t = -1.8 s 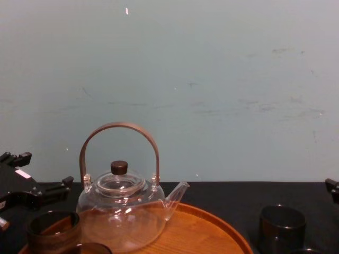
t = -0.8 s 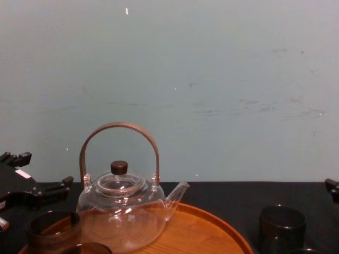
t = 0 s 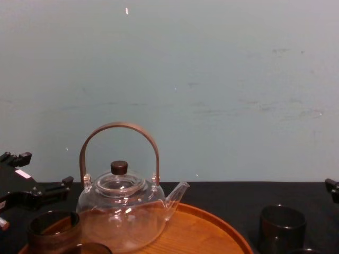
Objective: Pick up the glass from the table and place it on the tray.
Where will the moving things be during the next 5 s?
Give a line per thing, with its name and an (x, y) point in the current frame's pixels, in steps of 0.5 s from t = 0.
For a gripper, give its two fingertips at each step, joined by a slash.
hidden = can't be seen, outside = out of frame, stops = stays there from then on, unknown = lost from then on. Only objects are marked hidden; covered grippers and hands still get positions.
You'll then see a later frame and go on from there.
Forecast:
right gripper: (327, 184)/(338, 167) (328, 181)/(338, 165) outside outside outside outside outside outside outside (299, 253)/(313, 253) (298, 253)/(313, 247)

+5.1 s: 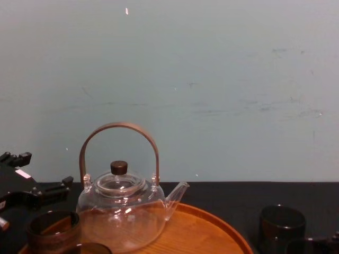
smoky glass cup: (309, 248) (278, 226) (230, 221) (188, 233) (184, 244) (183, 249) stops
right gripper: (298, 253)/(314, 246) (262, 230)/(281, 206) (213, 228)/(234, 195) (169, 249)/(192, 212) (165, 253)/(187, 237) (164, 253)/(186, 247) (164, 253)/(187, 248) (165, 253)/(188, 249) (181, 253)/(205, 237) (235, 253)/(256, 230) (289, 234)/(313, 208)

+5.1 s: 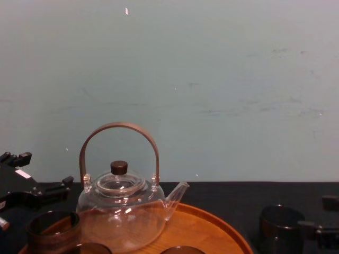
smoky glass cup: (282, 231) (282, 231) (282, 231) (282, 230) (280, 229) (281, 228) (283, 227) (272, 205) (239, 194) (217, 203) (209, 219)
right gripper: (300, 229)/(325, 203) (290, 235)/(318, 211) (280, 241)/(312, 219) (271, 235)/(302, 217) (261, 235)/(289, 215) (260, 232)/(288, 213) (263, 228)/(290, 211) (253, 206)/(279, 188) (221, 195)/(247, 176) (198, 207)/(224, 185) (191, 226)/(215, 202)

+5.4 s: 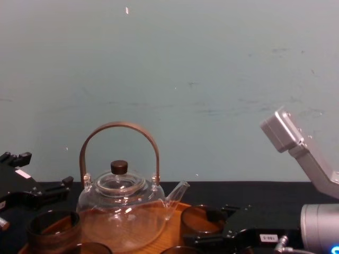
right gripper: (185, 241)/(208, 215) (185, 241)/(208, 215) (185, 241)/(210, 214) (191, 239)/(214, 211) (226, 235)/(246, 205) (254, 228)/(277, 201) (282, 220)/(308, 197) (310, 213)/(338, 194) stops

